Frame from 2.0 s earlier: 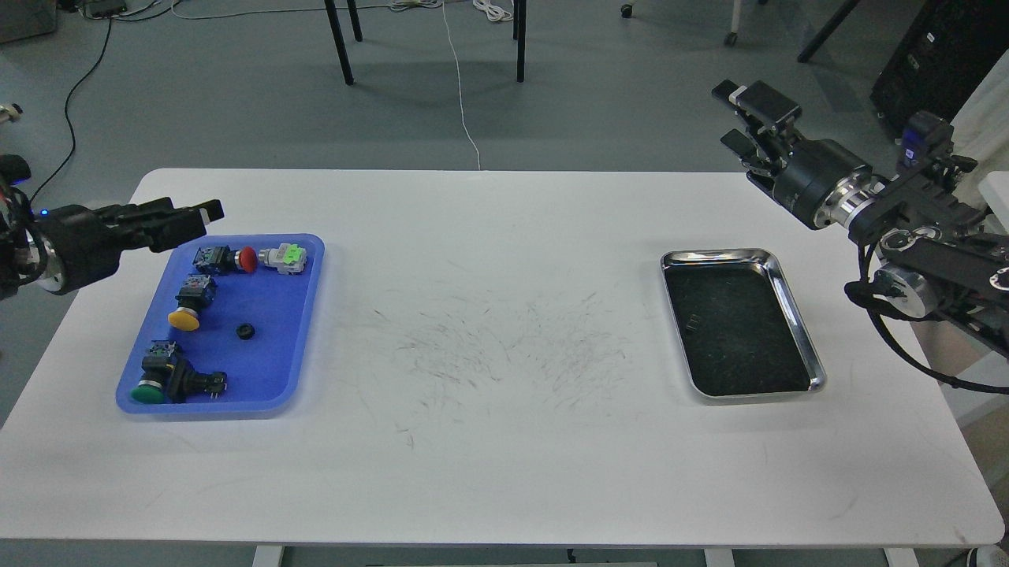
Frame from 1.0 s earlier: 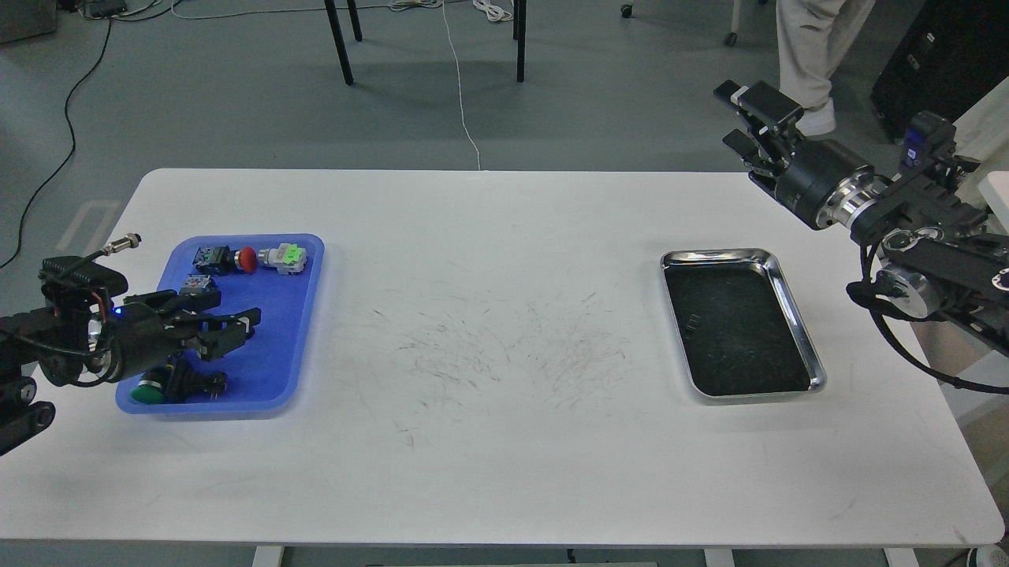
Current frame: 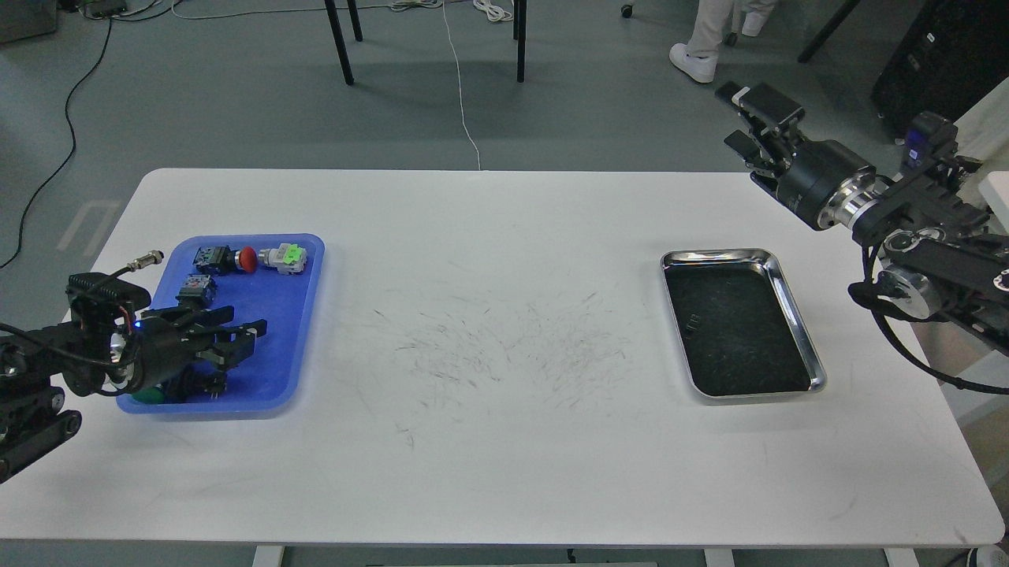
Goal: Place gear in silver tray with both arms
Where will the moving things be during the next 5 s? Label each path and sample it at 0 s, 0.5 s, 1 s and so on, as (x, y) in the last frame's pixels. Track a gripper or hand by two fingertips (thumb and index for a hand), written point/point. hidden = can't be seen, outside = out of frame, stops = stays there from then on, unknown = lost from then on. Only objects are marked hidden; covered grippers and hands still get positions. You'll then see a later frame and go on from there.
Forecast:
small black gear: hidden (246, 331) (247, 332) (246, 332) (282, 318) (394, 298) (506, 278) (569, 291) hidden hidden hidden
left robot hand: (233, 312)/(265, 326) (235, 320)/(262, 331) (237, 323)/(259, 333) (239, 325)/(255, 333) (274, 310)/(288, 316) (388, 288)/(401, 296) (501, 266)/(514, 275) (577, 293)/(589, 304) (601, 324)/(612, 335) (584, 332)/(596, 343) (571, 339)/(583, 350)
right robot hand: (728, 139)/(719, 91) (733, 139)/(724, 91) (732, 139)/(722, 91) (736, 140)/(727, 92) (750, 137)/(748, 87) (780, 128)/(795, 73) (811, 120)/(841, 59) (842, 130)/(890, 69) (855, 146)/(903, 83) (858, 146)/(908, 82) (861, 145)/(911, 82)
robot's left gripper: (266, 325)/(237, 314) (265, 330)/(239, 320) (263, 332)/(242, 323) (259, 336)/(247, 330) (217, 299)/(210, 298) (308, 181)/(303, 178) (501, 231)/(496, 227) (614, 325)/(609, 320) (607, 340)/(602, 334) (580, 347)/(573, 341) (587, 356)/(571, 342)
robot's right gripper: (725, 92)/(732, 136) (729, 92)/(736, 136) (728, 93)/(735, 137) (731, 92)/(738, 137) (736, 94)/(743, 138) (737, 91)/(744, 137) (817, 46)/(804, 106) (894, 70)/(856, 131) (905, 80)/(864, 141) stops

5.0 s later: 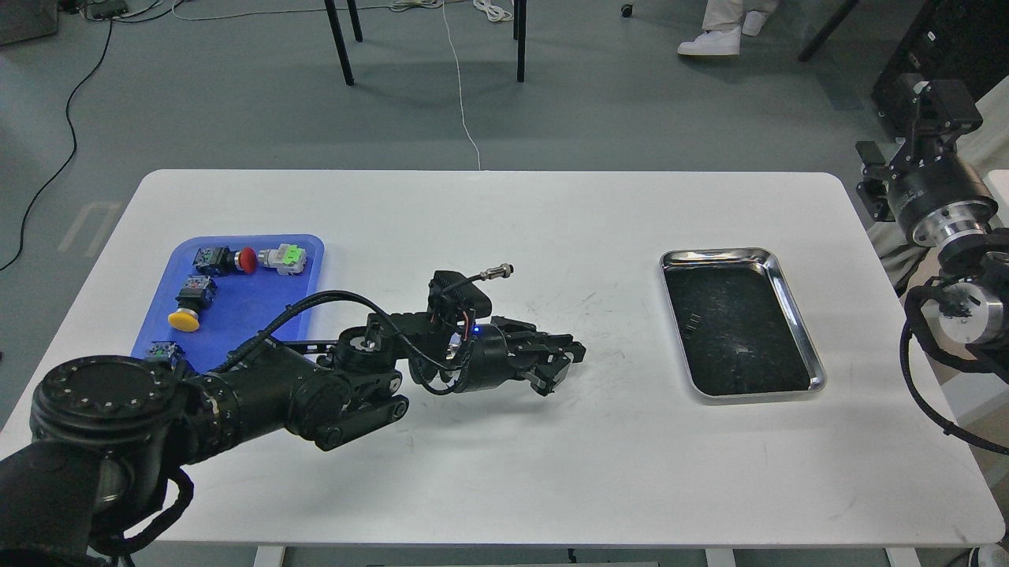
left robot hand: (571, 339)/(583, 350) (564, 332)/(588, 350) (568, 157)/(608, 151) (314, 1)/(358, 1) (259, 64)/(263, 43) (206, 129)/(168, 86) (157, 174)/(89, 114) (114, 135)/(40, 67) (119, 127)/(46, 59) stops
right robot hand: (861, 145)/(911, 82) (858, 148)/(905, 85) (920, 90)/(977, 32) (886, 119)/(926, 22) (756, 170)/(770, 114) (626, 222)/(614, 206) (531, 275)/(498, 290) (569, 322)/(539, 337) (583, 331)/(556, 346) (589, 338)/(567, 353) (584, 333)/(568, 345)
robot's left gripper: (587, 356)/(570, 342) (590, 352)/(565, 335) (607, 146)/(576, 156) outside (106, 36)/(144, 101) (89, 111)/(148, 166) (89, 116)/(155, 170) (40, 69)/(111, 129) (47, 61)/(117, 122) stops
robot's right gripper: (911, 79)/(869, 140) (906, 81)/(865, 142) (985, 11)/(927, 82) (900, 20)/(875, 96) (735, 32)/(761, 89) (559, 142)/(616, 135) (507, 296)/(544, 260) (549, 342)/(578, 305) (561, 349)/(589, 316) (569, 360)/(597, 328) (580, 350)/(607, 318)

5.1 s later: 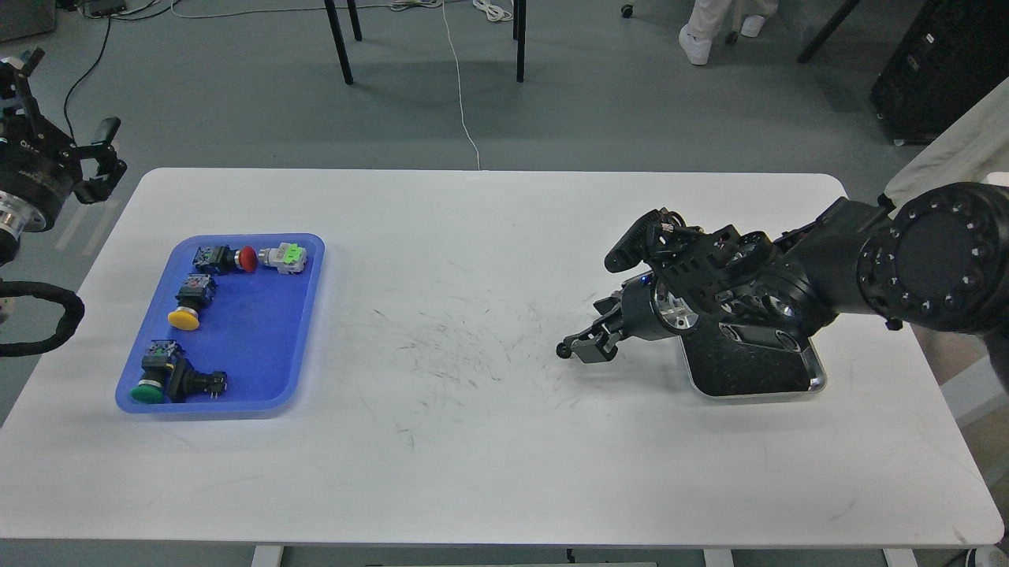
small black gear: (563, 350) (563, 350) (563, 350) (563, 350) (564, 347) (578, 284) (681, 268) (750, 324) (771, 344) (755, 351) (750, 361)
left robot hand: (115, 120)/(41, 52) (110, 120)/(35, 50) (92, 115)/(13, 44) (87, 113)/(6, 43) (88, 115)/(8, 44) (90, 121)/(14, 51) (99, 128)/(26, 59) (100, 131)/(28, 62) (104, 139)/(31, 70) stops
right robot hand: (583, 332)/(568, 343) (574, 334)/(546, 348) (575, 328)/(553, 359) (569, 334)/(558, 356) (569, 335)/(560, 351) (583, 271)/(572, 286) (686, 257)/(675, 270) (755, 313)/(744, 326) (777, 332)/(765, 344) (766, 317)/(753, 333) (768, 274)/(748, 295)
robot's left gripper: (40, 57)/(111, 118) (34, 56)/(106, 117) (13, 50)/(88, 113) (7, 49)/(83, 112) (8, 51)/(84, 113) (11, 58)/(85, 120) (25, 64)/(96, 125) (26, 72)/(97, 133) (29, 75)/(99, 136) stops
robot's right gripper: (575, 347)/(602, 314) (554, 354)/(578, 323) (562, 365)/(581, 338) (567, 363)/(577, 348) (573, 352)/(573, 352) (566, 275)/(566, 275) (688, 269)/(689, 269) (769, 333)/(769, 333) (774, 345)/(775, 344) (764, 358)/(780, 342) (740, 305)/(776, 279)

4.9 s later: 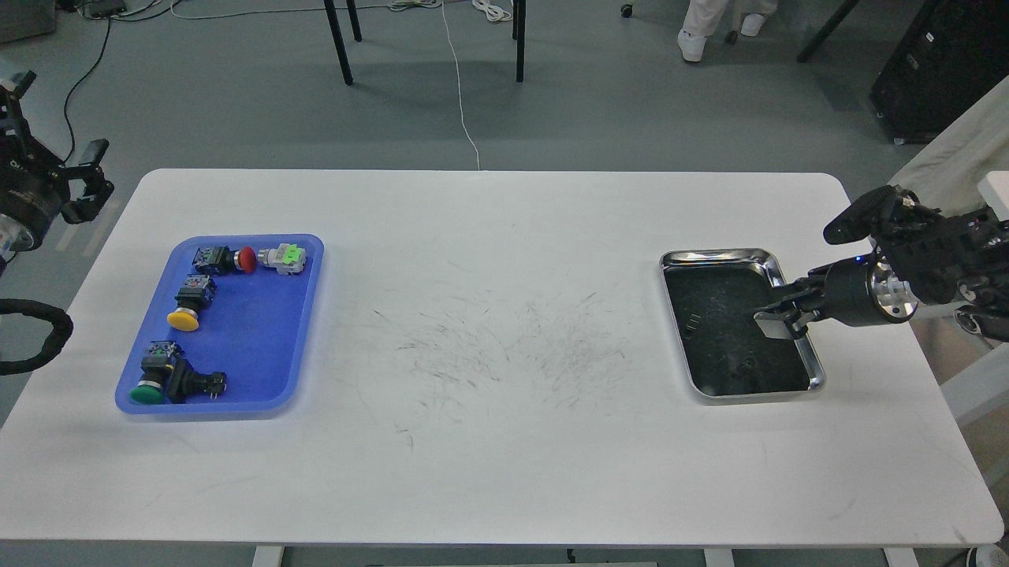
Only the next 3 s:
left robot hand: (104, 142)/(33, 72) (99, 142)/(30, 72) (108, 123)/(36, 51) (145, 101)/(74, 26) (227, 116)/(178, 43) (241, 112)/(192, 39) (232, 95)/(172, 22)
right robot hand: (772, 291)/(755, 315) (732, 134)/(688, 131) (745, 18)/(740, 0) (752, 37)/(780, 2) (716, 84)/(742, 11) (696, 91)/(728, 19) (699, 88)/(732, 17)
robot's left gripper: (31, 79)/(100, 139) (27, 78)/(96, 139) (32, 53)/(103, 117) (80, 38)/(144, 105) (191, 58)/(237, 124) (193, 46)/(240, 112) (169, 21)/(228, 87)
robot's right gripper: (749, 323)/(782, 295) (691, 129)/(730, 133) outside outside/(763, 45) (747, 15)/(719, 82) (732, 19)/(700, 86) (735, 16)/(703, 84)

